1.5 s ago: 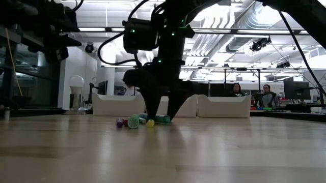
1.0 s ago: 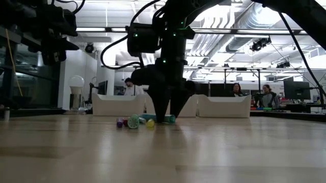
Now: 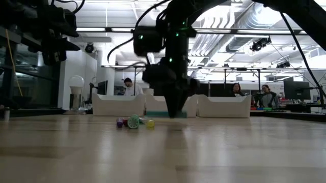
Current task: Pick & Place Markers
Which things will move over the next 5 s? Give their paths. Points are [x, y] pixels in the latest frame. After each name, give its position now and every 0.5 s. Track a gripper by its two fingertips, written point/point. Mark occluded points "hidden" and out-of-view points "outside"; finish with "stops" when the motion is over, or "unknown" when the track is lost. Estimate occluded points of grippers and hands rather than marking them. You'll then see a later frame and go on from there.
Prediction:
teal marker: [166, 114] [153, 84] [140, 54] [130, 30] [131, 31] [128, 44] [125, 59] [122, 80] [121, 89] [117, 91] [117, 92]
robot's left gripper: [77, 47]/[76, 35] [94, 36]/[93, 26] [113, 31]/[113, 22] [127, 28]/[128, 20] [133, 23]/[133, 19] [132, 27]/[133, 23] [121, 57]/[123, 54] [117, 82]/[119, 79] [116, 90]/[118, 88] stops
robot's right gripper: [171, 115]/[173, 115] [146, 70]/[148, 71] [131, 30]/[133, 33] [129, 28]/[131, 30] [130, 28]/[131, 31] [138, 26]/[142, 33] [162, 42]/[166, 45] [164, 44]/[168, 47] [167, 46]/[170, 48] stops

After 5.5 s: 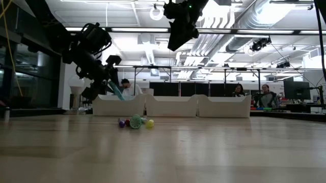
thin grey marker with green cap: [142, 120] [142, 120] [142, 120] [142, 120] [142, 120] [142, 120] [142, 120] [143, 120] [145, 120] [148, 120] [153, 118]
robot's left gripper: [115, 93]/[119, 86] [110, 92]/[116, 80] [123, 58]/[128, 45] [118, 23]/[119, 5] [115, 7]/outside outside outside outside outside stops
robot's right gripper: [168, 47]/[172, 49] [169, 47]/[172, 50] [170, 59]/[174, 63] [163, 67]/[169, 71] [146, 74]/[155, 80] [135, 88]/[144, 91] [136, 107]/[146, 109] [134, 115]/[145, 117] [143, 120]/[153, 120] [147, 122]/[156, 121] [153, 122]/[154, 122]

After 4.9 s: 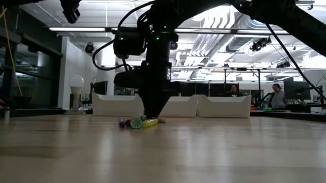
thin grey marker with green cap: [152, 120] [158, 111] [179, 91] [199, 83] [209, 85] [212, 87] hidden hidden hidden hidden hidden
robot's left gripper: outside outside outside outside [97, 2]/outside [99, 8]/outside [99, 10]/outside [99, 10]/outside [99, 10]/outside [99, 7]/outside [97, 1]/outside
robot's right gripper: [152, 122]/[155, 122] [157, 119]/[157, 119] [181, 90]/[182, 90] [203, 80]/[204, 80] [216, 84]/[216, 84] [221, 89]/[221, 89] [231, 108]/[231, 108] [231, 111]/[230, 112] [220, 99]/[219, 100] [205, 84]/[210, 84] [194, 80]/[203, 82]

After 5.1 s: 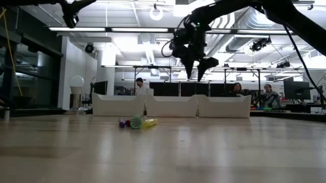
yellow highlighter: [150, 123] [150, 123] [150, 123] [150, 123] [150, 123] [150, 123] [150, 123] [152, 123] [162, 124] [167, 125] [167, 125]
robot's right gripper: [190, 79]/[199, 81] [177, 72]/[187, 75] [161, 63]/[172, 67] [132, 40]/[148, 50] [106, 41]/[123, 54] [129, 73]/[149, 81] [143, 105]/[165, 108] [147, 119]/[169, 120] [151, 131]/[175, 131] [156, 134]/[182, 133] [158, 131]/[175, 131]

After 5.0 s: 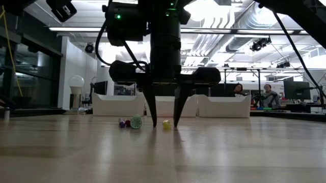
yellow highlighter: [167, 125] [167, 125] [167, 124] [169, 123] [173, 118] [174, 103] [172, 96] [168, 91] hidden hidden hidden
robot's left gripper: outside outside outside outside outside outside [99, 20]/[98, 0] [100, 34]/[105, 17] [106, 31]/[110, 14] [106, 29]/[109, 11] [107, 28]/[110, 10]
robot's right gripper: [158, 131]/[175, 131] [158, 130]/[173, 129] [162, 129]/[174, 128] [167, 127]/[170, 127] [167, 116]/[170, 116] [168, 102]/[169, 102] [171, 91]/[172, 91] [161, 87]/[162, 87] [166, 96]/[166, 96] [170, 101]/[170, 101] [170, 101]/[171, 101]

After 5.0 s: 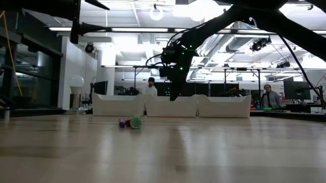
thick green marker: [136, 122] [136, 122] [136, 122] [136, 122] [136, 122] [136, 122] [136, 122] [138, 122] [149, 121] [153, 121] [162, 121]
robot's left gripper: [107, 28]/[110, 10] [107, 33]/[110, 15] [104, 39]/[107, 21] [104, 34]/[104, 15] [97, 21]/outside [87, 9]/outside stops
robot's right gripper: [170, 101]/[171, 101] [173, 102]/[175, 103] [170, 83]/[173, 85] [159, 65]/[165, 71] [144, 53]/[156, 60] [142, 68]/[159, 73] [130, 92]/[150, 97] [123, 116]/[147, 120] [152, 123]/[173, 122] [151, 122]/[168, 121] [148, 122]/[162, 121]

